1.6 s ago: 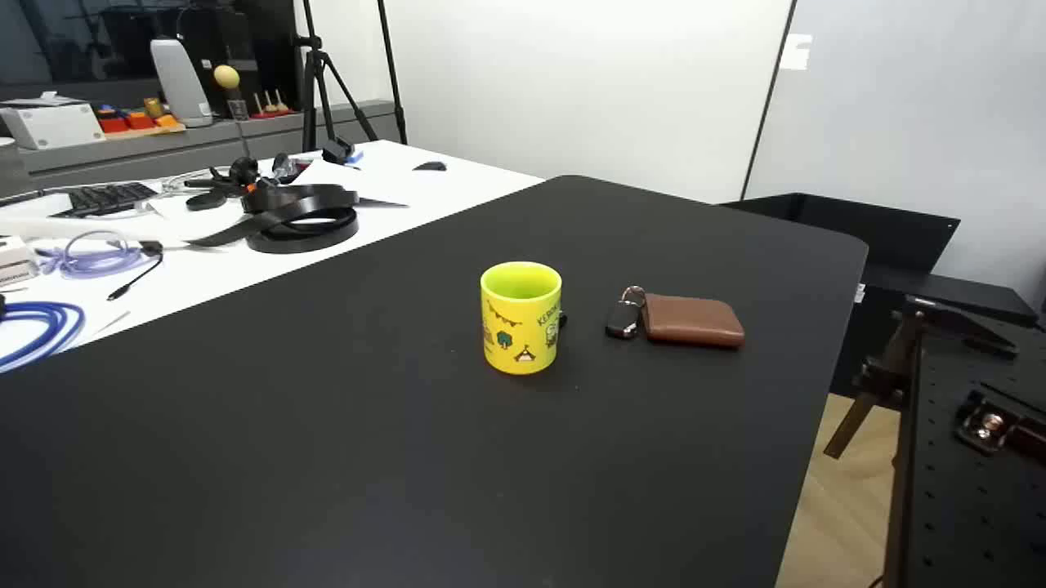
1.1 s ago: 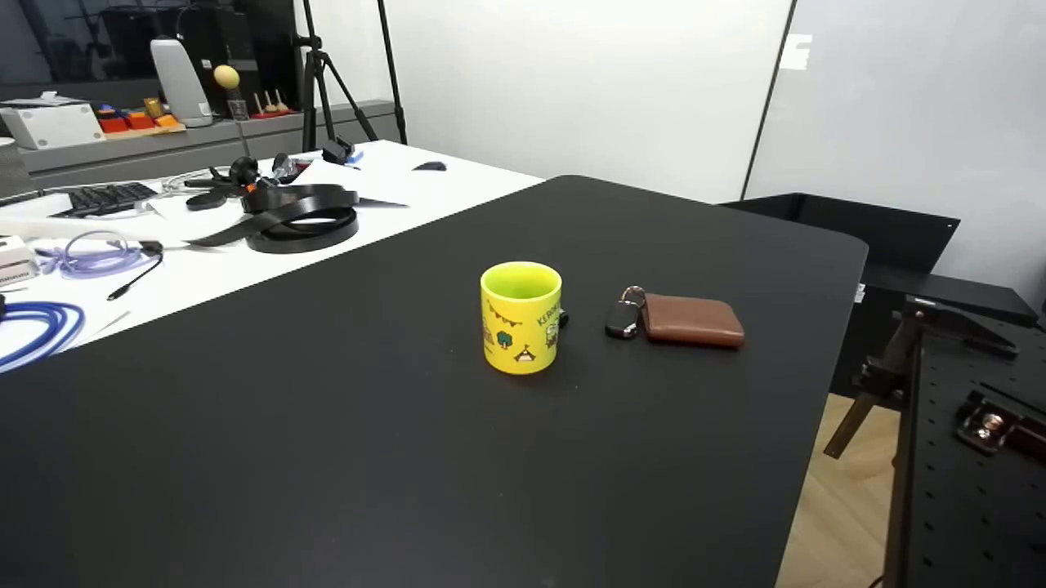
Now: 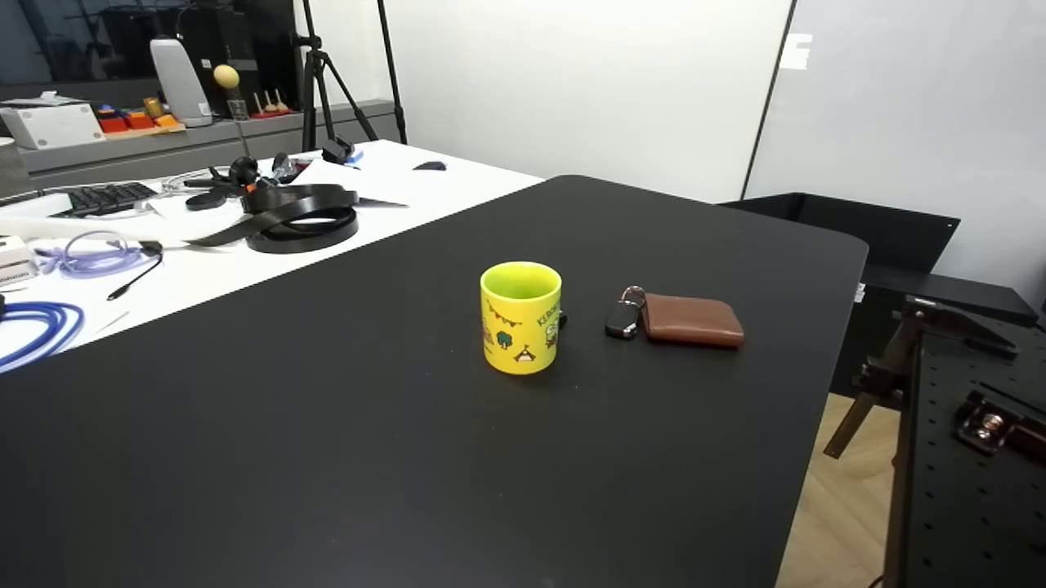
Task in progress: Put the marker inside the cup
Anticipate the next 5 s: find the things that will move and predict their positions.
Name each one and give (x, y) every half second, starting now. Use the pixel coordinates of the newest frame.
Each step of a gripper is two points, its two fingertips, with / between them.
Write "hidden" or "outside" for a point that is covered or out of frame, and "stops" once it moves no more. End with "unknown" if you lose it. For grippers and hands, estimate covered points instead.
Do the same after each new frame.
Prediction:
gripper: outside outside (637, 98)/(583, 102) (600, 185)/(547, 190) (602, 194)/(550, 202) (595, 237)/(545, 249) (589, 258)/(539, 270) (587, 269)/(536, 278) (585, 281)/(535, 292) (571, 288)/(541, 296) (561, 295)/(549, 298)

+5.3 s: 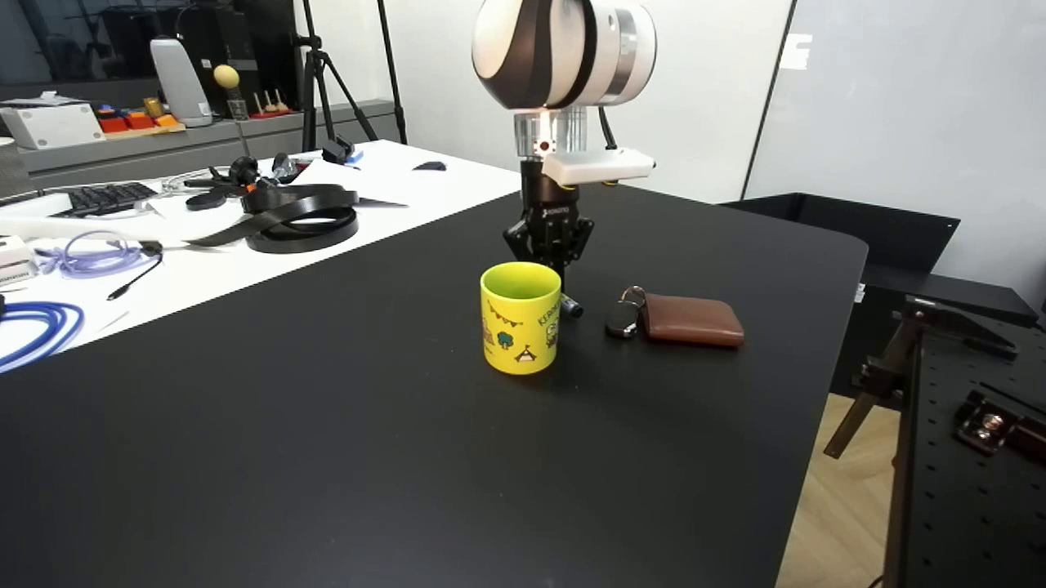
grey and black marker: (547, 294) (537, 244) (542, 213) (560, 224) (565, 242) (555, 246) (551, 245) (569, 245) (548, 282) (595, 429) (619, 481)
gripper: (558, 292)/(547, 295) (543, 245)/(531, 248) (548, 214)/(534, 217) (563, 227)/(547, 229) (570, 246)/(553, 247) (561, 251)/(545, 250) (558, 251)/(540, 251) (577, 250)/(560, 252) (585, 256)/(549, 260) (586, 247)/(515, 256) (564, 236)/(504, 258)

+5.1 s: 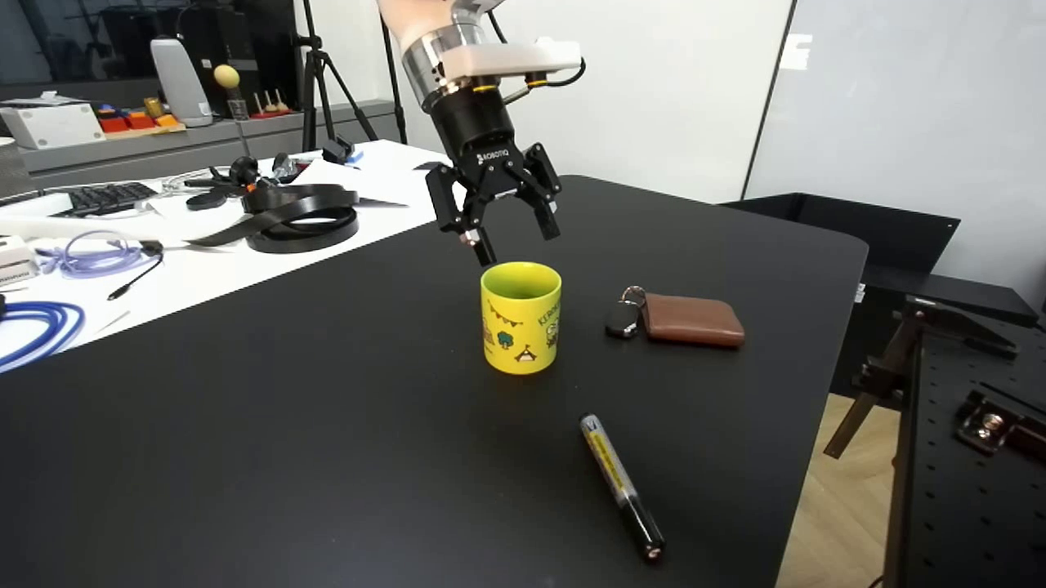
grey and black marker: (623, 487) (623, 487) (623, 487) (622, 487) (622, 487) (621, 487) (625, 485) (629, 483) (627, 485) (621, 479) (610, 407)
yellow-green cartoon cup: (521, 317) (529, 320) (547, 329) stops
gripper: (551, 241)/(493, 266) (549, 301)/(490, 335) (560, 298)/(503, 336) (589, 239)/(529, 276) (650, 289)/(588, 337) (614, 309)/(546, 351) (606, 386)/(535, 431) (620, 436)/(547, 489) (615, 453)/(562, 485) (606, 450)/(588, 458) (591, 403)/(571, 412)

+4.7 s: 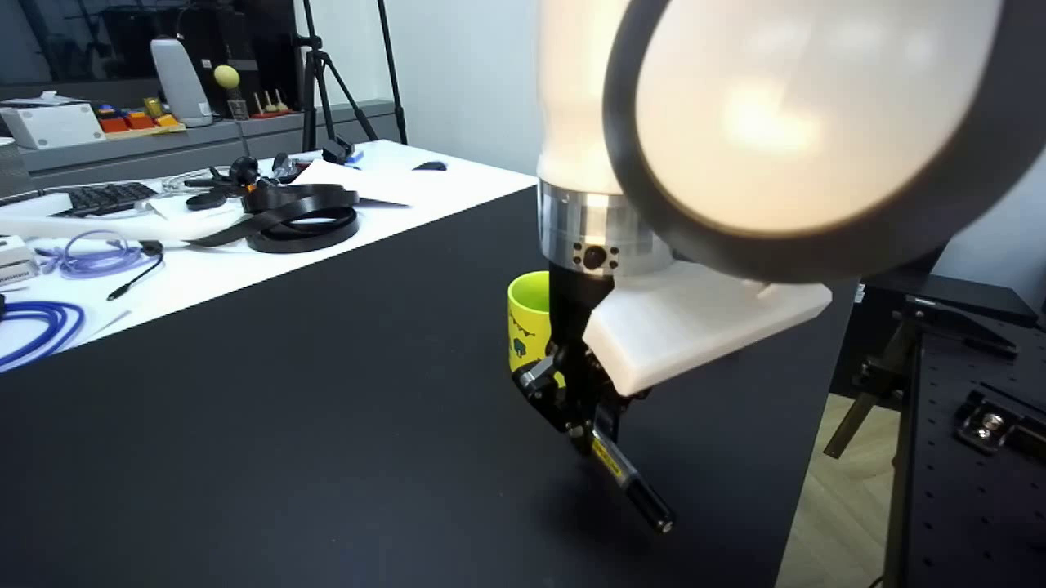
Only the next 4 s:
grey and black marker: (619, 469) (601, 352) (621, 301) (645, 254) (632, 240) (601, 248) (585, 251) (579, 264) (556, 302)
gripper: (602, 438)/(583, 447) (580, 340)/(560, 347) (577, 258)/(559, 261) (622, 251)/(609, 258) (612, 247)/(604, 257) (575, 268)/(569, 277) (565, 263)/(557, 272) (563, 280)/(554, 288) (565, 282)/(547, 296)

